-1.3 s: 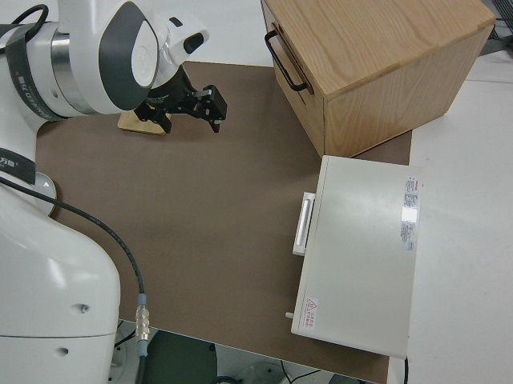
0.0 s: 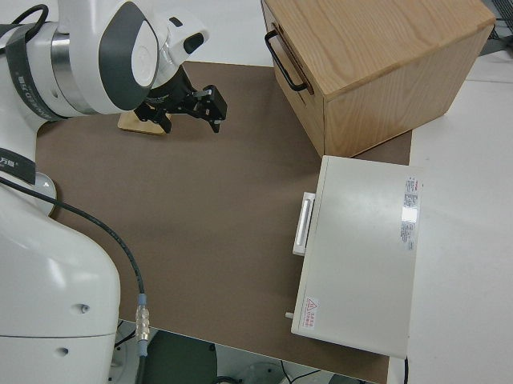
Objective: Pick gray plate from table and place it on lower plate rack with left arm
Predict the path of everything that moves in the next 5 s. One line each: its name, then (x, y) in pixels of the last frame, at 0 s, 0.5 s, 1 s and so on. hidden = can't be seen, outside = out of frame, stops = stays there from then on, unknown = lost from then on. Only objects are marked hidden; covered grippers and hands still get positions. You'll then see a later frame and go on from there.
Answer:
gray plate: (30, 198) (30, 198) (30, 198) (30, 198) (30, 198) (30, 198) (32, 197) (34, 191) (34, 186) hidden hidden

